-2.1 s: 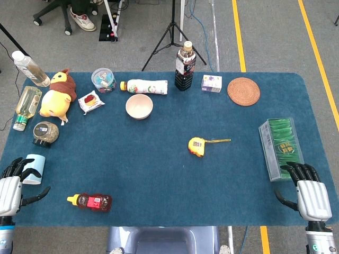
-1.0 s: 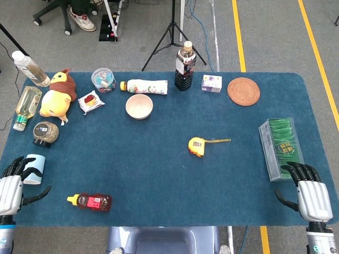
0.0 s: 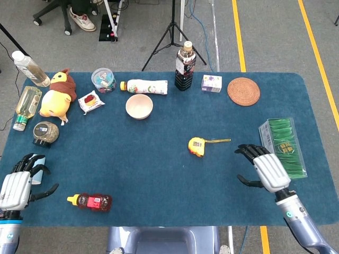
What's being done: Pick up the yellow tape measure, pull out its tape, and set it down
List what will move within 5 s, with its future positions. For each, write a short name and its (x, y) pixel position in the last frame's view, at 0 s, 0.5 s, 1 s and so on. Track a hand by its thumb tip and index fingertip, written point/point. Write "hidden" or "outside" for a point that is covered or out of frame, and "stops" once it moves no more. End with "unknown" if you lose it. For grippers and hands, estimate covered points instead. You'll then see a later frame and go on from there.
yellow tape measure: (197, 147) (197, 147) (197, 147) (197, 147) (197, 147) (197, 147) (200, 149) (203, 150) stops
left robot hand: (58, 184)/(49, 173) (59, 184)/(51, 173) (54, 185)/(46, 174) (51, 186)/(42, 176) (48, 187)/(39, 177) (47, 188)/(38, 178) (50, 187)/(42, 177) stops
right robot hand: (238, 176)/(235, 152) (211, 171)/(204, 149) (200, 165)/(192, 145) (188, 161)/(179, 143) (186, 158)/(177, 141) (193, 158)/(183, 140) (202, 157)/(194, 139) (211, 157)/(205, 140) (214, 159)/(206, 137) (211, 160)/(202, 136) (209, 159)/(201, 138)

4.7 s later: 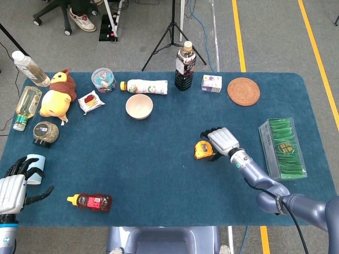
yellow tape measure: (203, 150) (203, 150) (203, 150) (202, 150) (202, 149) (206, 146) (209, 144) (206, 147) (200, 146) (193, 145) (187, 145)
left robot hand: (53, 187)/(44, 176) (53, 187)/(44, 176) (51, 187)/(42, 177) (49, 188)/(40, 178) (53, 187)/(45, 176) (61, 185)/(54, 174) (76, 183)/(70, 170) (113, 166)/(109, 153) (136, 159)/(132, 146) (157, 155)/(152, 142) (163, 157)/(158, 144)
right robot hand: (209, 160)/(201, 137) (209, 159)/(202, 139) (208, 159)/(201, 140) (204, 159)/(199, 141) (204, 158)/(199, 140) (206, 155)/(203, 135) (209, 153)/(207, 134) (206, 156)/(205, 136) (198, 155)/(199, 135) (191, 154)/(194, 135) (185, 154)/(188, 135)

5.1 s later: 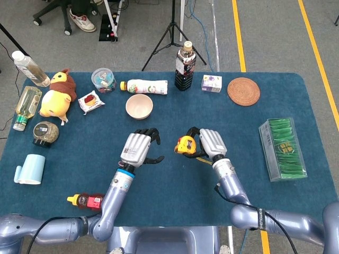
yellow tape measure: (186, 145) (183, 144) (181, 146) (180, 146) (182, 146) (183, 146) (183, 146) (185, 144) (186, 144) (190, 144) (195, 148)
left robot hand: (164, 157)/(159, 144) (170, 157)/(165, 144) (173, 154)/(168, 143) (175, 154)/(170, 143) (174, 153)/(170, 143) (175, 152)/(170, 143) (175, 152)/(171, 145) (172, 148)/(171, 144) (171, 146)/(169, 144) (163, 144)/(162, 142) (149, 146)/(148, 144)
right robot hand: (183, 154)/(187, 135) (181, 153)/(184, 134) (179, 155)/(182, 136) (178, 156)/(181, 136) (180, 155)/(183, 136) (181, 155)/(184, 136) (181, 155)/(184, 135) (182, 153)/(186, 134) (184, 153)/(187, 134) (188, 153)/(191, 134) (194, 157)/(196, 137)

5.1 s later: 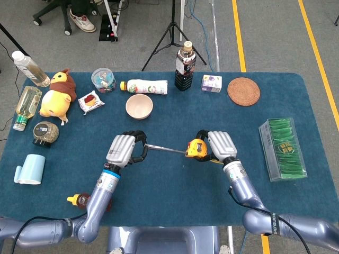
yellow tape measure: (197, 149) (202, 151) (212, 152) (216, 152) (217, 152) (215, 152) (212, 152) (214, 152) (219, 155) (222, 157) (220, 158)
left robot hand: (146, 147)/(145, 144) (123, 149)/(121, 147) (99, 150)/(98, 148) (87, 153)/(86, 150) (98, 152)/(97, 150) (127, 154)/(126, 148) (157, 160)/(157, 146) (147, 156)/(146, 131) (114, 156)/(112, 129) (106, 160)/(103, 133) (103, 161)/(99, 136)
right robot hand: (195, 158)/(197, 138) (201, 160)/(202, 141) (211, 161)/(212, 141) (215, 161)/(216, 142) (215, 161)/(217, 141) (213, 161)/(215, 142) (210, 161)/(212, 141) (212, 161)/(214, 142) (218, 164)/(219, 144) (222, 167)/(221, 148) (223, 166)/(221, 147)

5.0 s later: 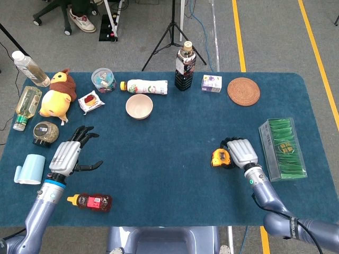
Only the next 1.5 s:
left robot hand: (103, 161)/(99, 136) (74, 162)/(67, 157) (32, 168)/(23, 165) (26, 179)/(17, 176)
right robot hand: (223, 166)/(221, 147) (230, 154)/(235, 150) (258, 156)/(264, 155) (276, 167)/(282, 167)

